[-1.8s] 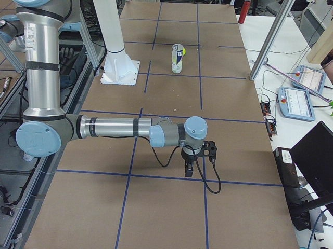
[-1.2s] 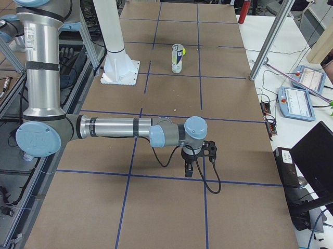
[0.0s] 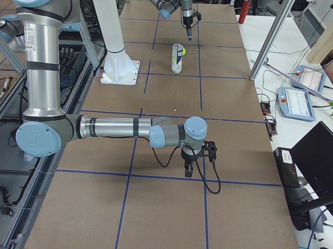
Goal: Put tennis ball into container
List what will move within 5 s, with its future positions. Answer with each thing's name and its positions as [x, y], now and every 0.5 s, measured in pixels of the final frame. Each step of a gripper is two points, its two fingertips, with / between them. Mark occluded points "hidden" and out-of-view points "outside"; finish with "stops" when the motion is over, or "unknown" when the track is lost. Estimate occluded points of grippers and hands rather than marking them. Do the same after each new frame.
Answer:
yellow tennis ball: [182, 51] [182, 51] [182, 51] [182, 51] [182, 51] [182, 51] [182, 48] [181, 36] [180, 37] [179, 40] [178, 43]
left gripper: [190, 40]/[189, 37] [187, 44]/[186, 41] [185, 48]/[183, 44] [183, 51]/[180, 47] [183, 52]/[180, 49] [183, 53]/[180, 50] [183, 50]/[180, 47] [185, 39]/[180, 35] [184, 40]/[178, 36] [183, 43]/[176, 39] [182, 44]/[176, 40]

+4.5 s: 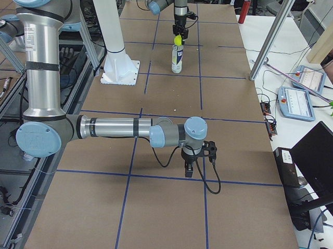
yellow tennis ball: [178, 40] [178, 43] [178, 46] [177, 50] stops
left gripper: [183, 43]/[176, 39] [182, 44]/[176, 40] [182, 45]/[175, 41] [182, 46]/[174, 41] [186, 32]/[182, 29] [191, 18]/[189, 15] outside outside outside outside outside

